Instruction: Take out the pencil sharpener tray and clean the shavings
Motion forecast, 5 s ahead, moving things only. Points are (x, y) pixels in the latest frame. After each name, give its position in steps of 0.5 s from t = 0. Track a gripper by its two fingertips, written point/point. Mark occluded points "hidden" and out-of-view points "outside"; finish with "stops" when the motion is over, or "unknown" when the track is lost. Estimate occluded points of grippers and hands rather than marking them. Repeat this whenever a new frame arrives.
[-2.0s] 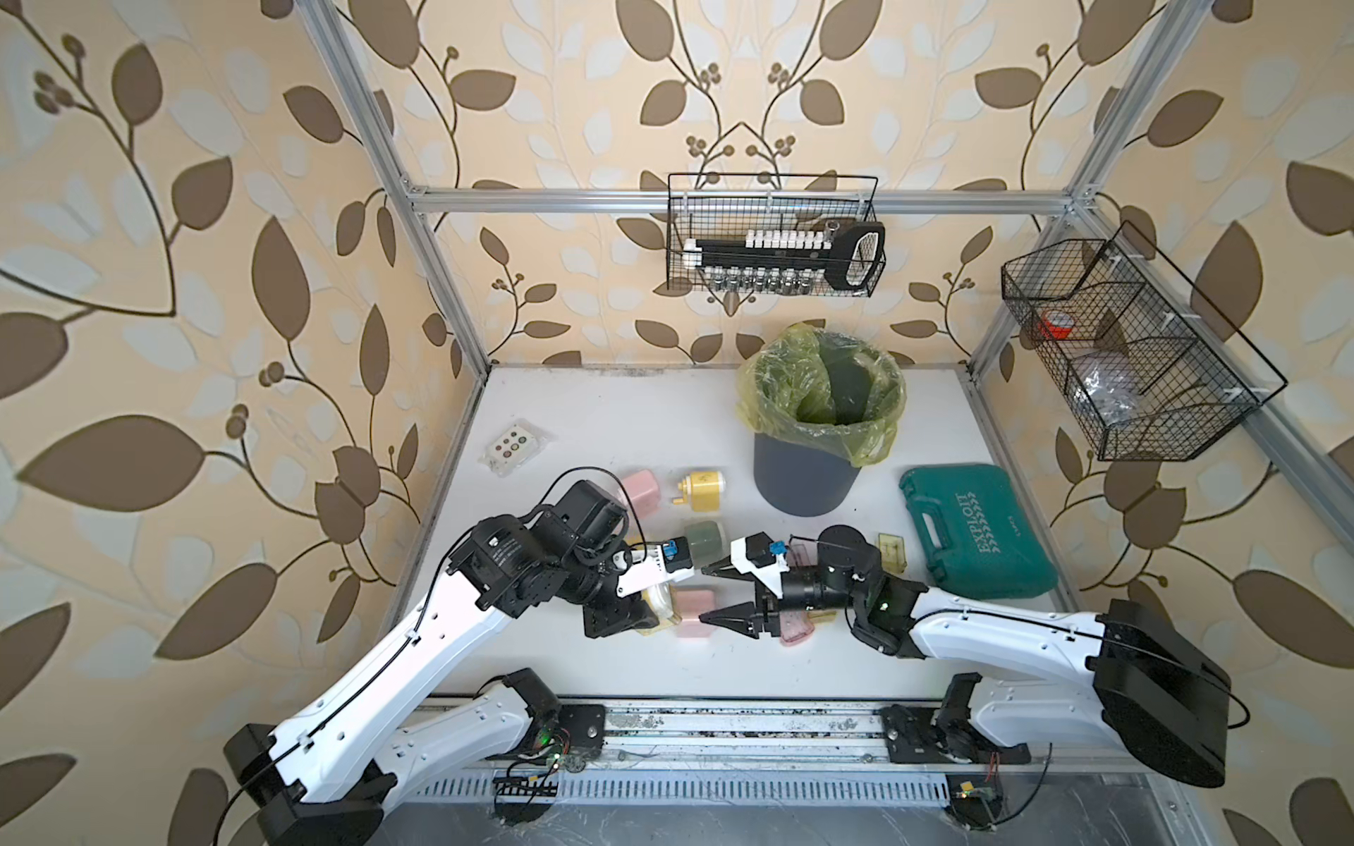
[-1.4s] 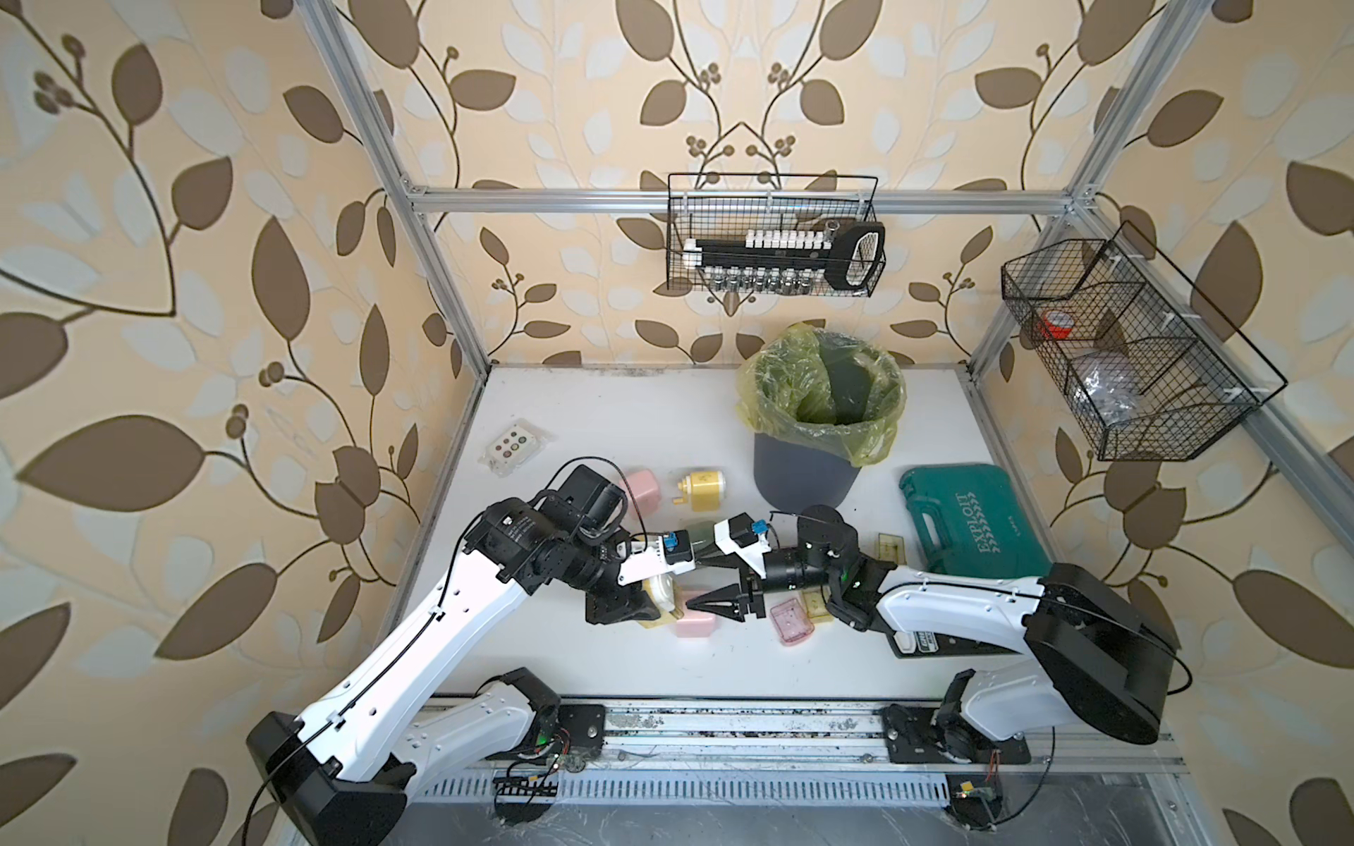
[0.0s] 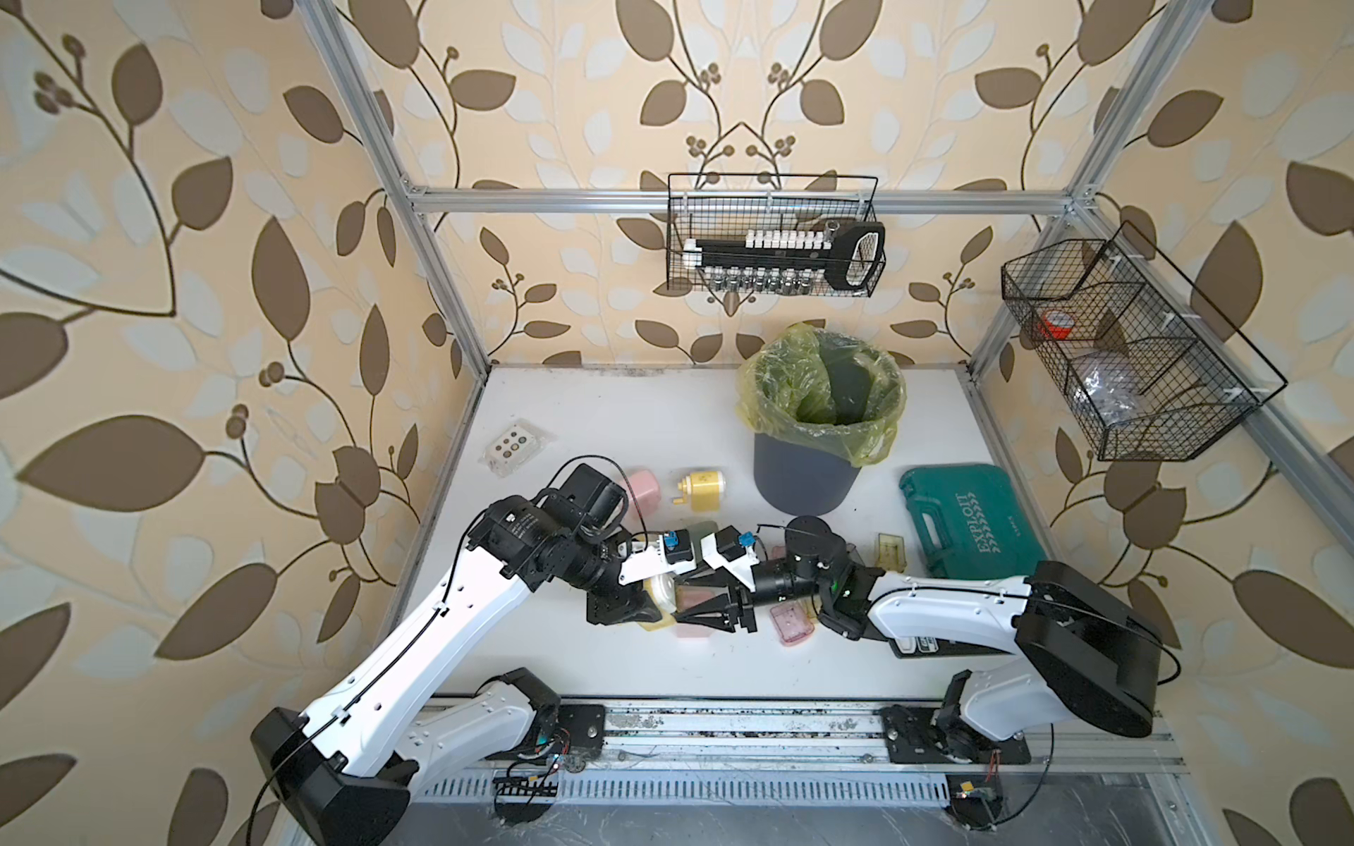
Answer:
right gripper: (673, 615)/(679, 580) (672, 618)/(677, 582) (671, 620)/(675, 584) (668, 622)/(672, 586) (666, 624)/(671, 588) (674, 619)/(679, 585) (682, 615)/(686, 581) (688, 613)/(692, 579) (693, 612)/(696, 578) (697, 611)/(700, 578) (703, 595)/(704, 575)

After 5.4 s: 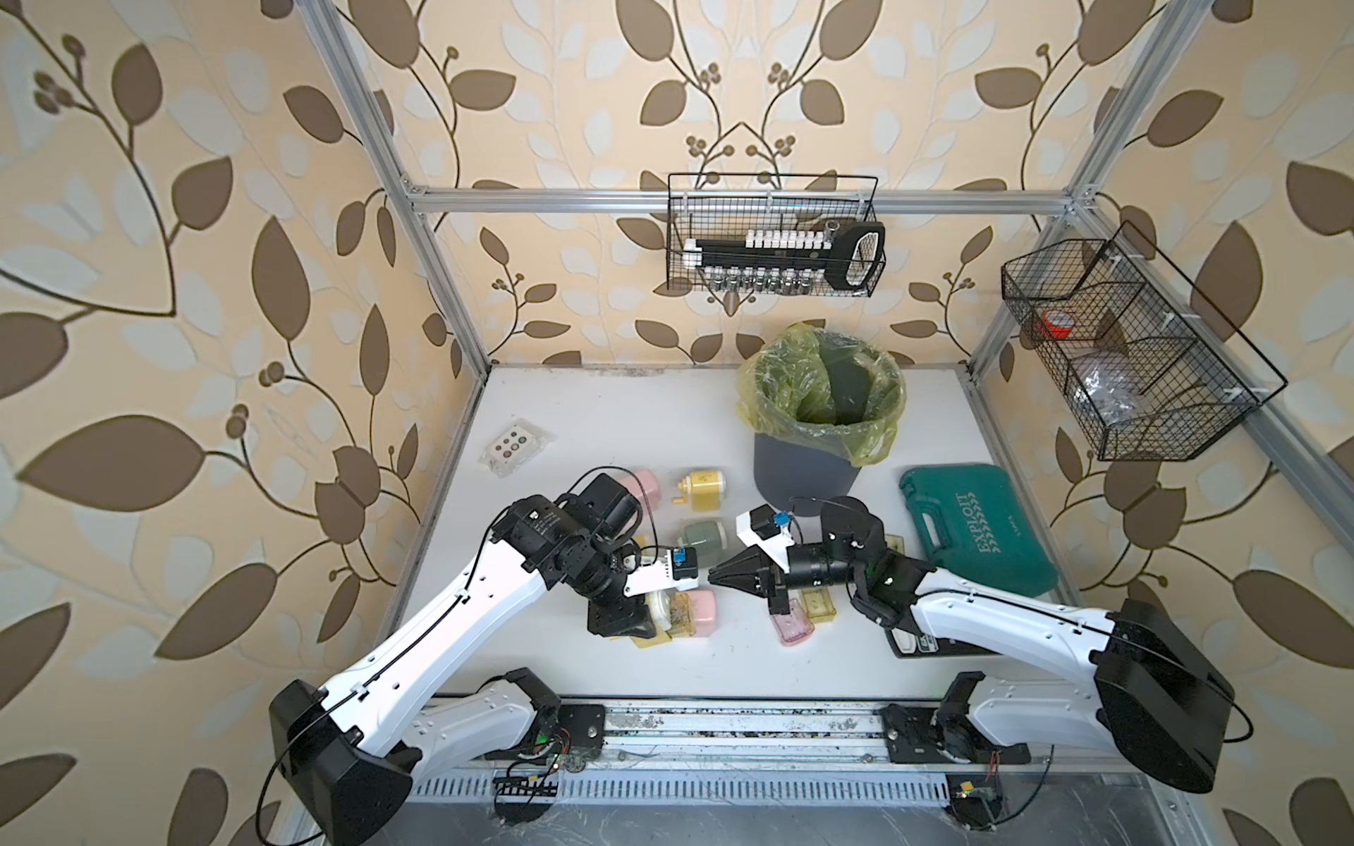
yellow pencil sharpener: (647, 613) (645, 613) (645, 613) (645, 613) (641, 616) (639, 618) (639, 617) (640, 616) (633, 621) (620, 627) (619, 616)
translucent yellow shavings tray: (671, 613) (669, 613) (669, 611) (668, 611) (664, 614) (664, 615) (669, 615) (684, 610) (710, 592) (754, 503) (807, 398)
left gripper: (654, 632)/(647, 590) (654, 632)/(647, 590) (654, 632)/(647, 590) (653, 632)/(647, 590) (649, 636)/(644, 593) (647, 639)/(643, 594) (648, 638)/(643, 594) (649, 637)/(643, 593) (641, 640)/(637, 598) stops
right gripper: (709, 580)/(709, 573) (699, 633)/(697, 580) (683, 640)/(685, 586) (673, 630)/(679, 590) (673, 633)/(674, 595) (673, 634)/(674, 596) (677, 630)/(679, 594) (698, 619)/(700, 585) (718, 606)/(723, 570) (754, 518)/(769, 491) (812, 408)/(819, 391)

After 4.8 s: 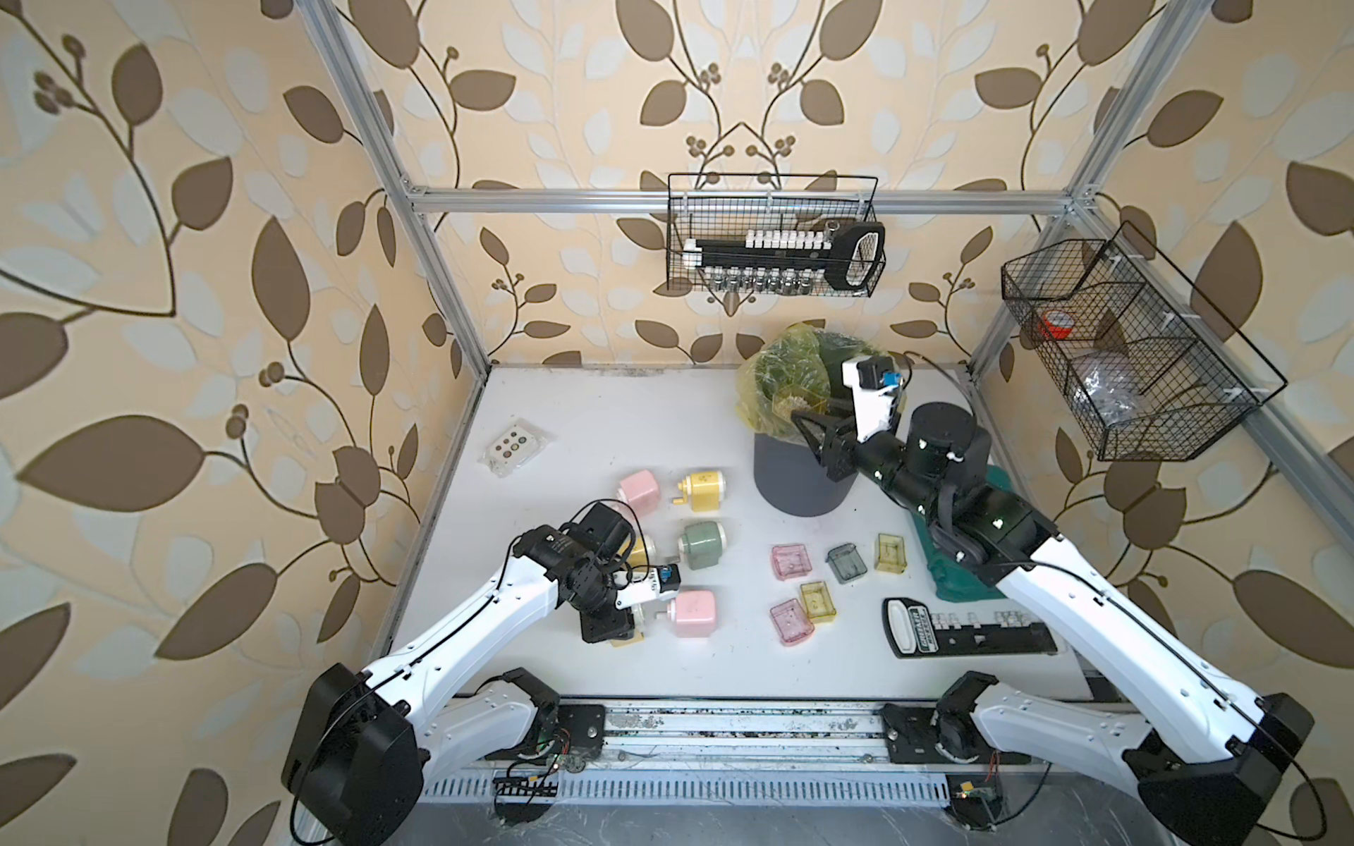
translucent yellow shavings tray: (789, 412) (842, 370) (836, 374) (850, 368) (848, 373) (847, 391) (850, 390) (850, 389) (882, 402) (899, 518) (888, 581)
left gripper: (633, 632)/(626, 596) (635, 630)/(628, 594) (639, 634)/(630, 588) (643, 609)/(630, 558) (647, 596)/(623, 543) (661, 604)/(629, 540) (664, 610)/(632, 543) (666, 613)/(636, 545) (668, 619)/(639, 549) stops
right gripper: (791, 421)/(806, 406) (853, 383)/(846, 360) (840, 400)/(844, 364) (848, 390)/(858, 355) (848, 397)/(861, 360) (853, 412)/(858, 378) (856, 409)/(855, 373) (859, 408)/(855, 372) (894, 414)/(891, 391) (912, 532)/(908, 515) (894, 596)/(891, 577)

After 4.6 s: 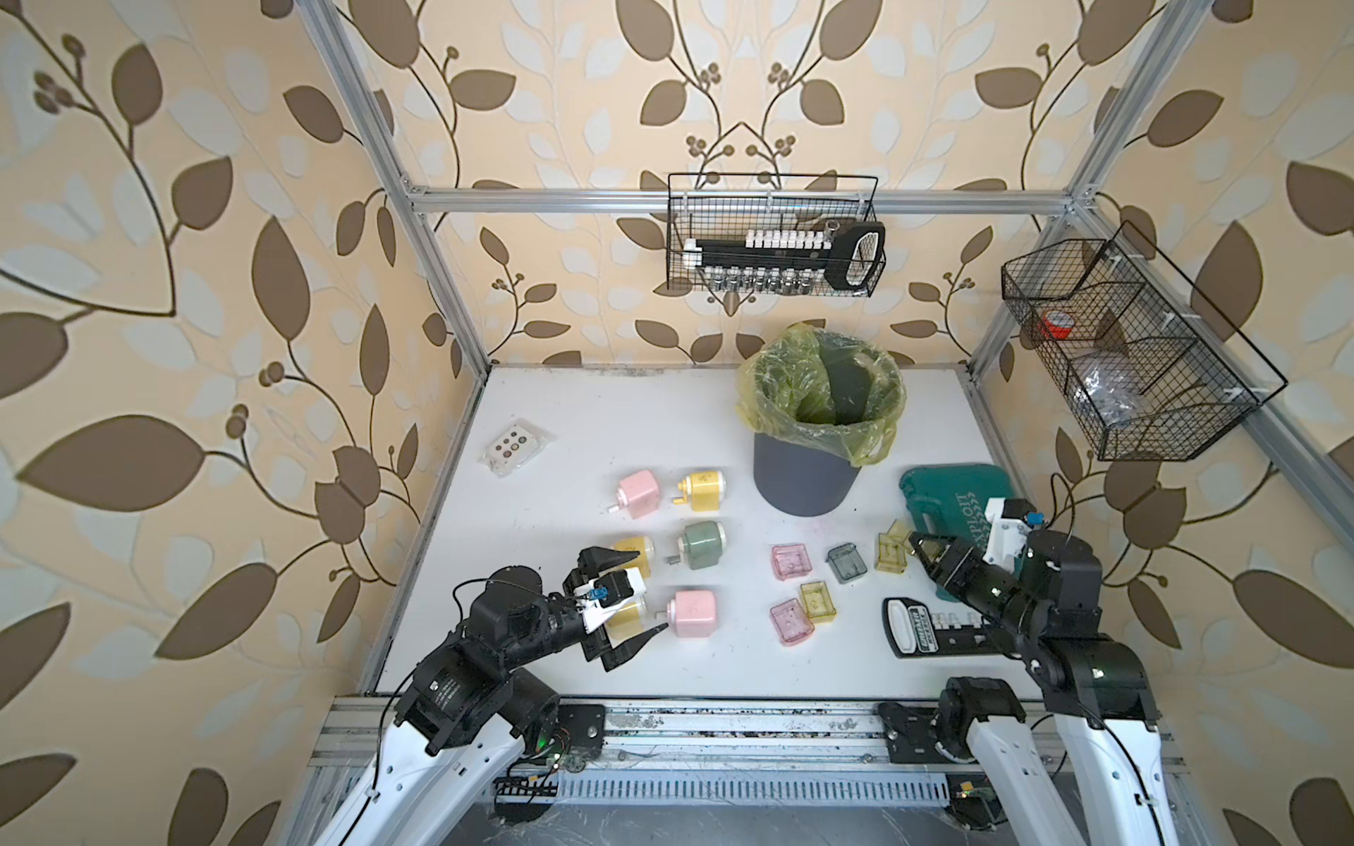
translucent yellow shavings tray: (901, 535) (886, 588) (874, 599) (866, 601) (852, 611) stops
left gripper: (669, 624)/(641, 552) (671, 628)/(643, 554) (671, 630)/(643, 556) (671, 630)/(643, 556) (670, 627)/(641, 555) (667, 600)/(629, 544) (660, 531)/(620, 514) (592, 470)/(559, 474) (590, 472)/(559, 476) (594, 473)/(564, 478) (603, 475)/(573, 481)
right gripper: (914, 550)/(910, 533) (891, 603)/(888, 584) (861, 613)/(878, 596) (854, 610)/(875, 598) (843, 599)/(877, 599) (863, 556)/(901, 570) (914, 512)/(946, 520) (925, 457)/(954, 465) (903, 465)/(933, 472) (877, 479)/(907, 486) (872, 482)/(901, 489)

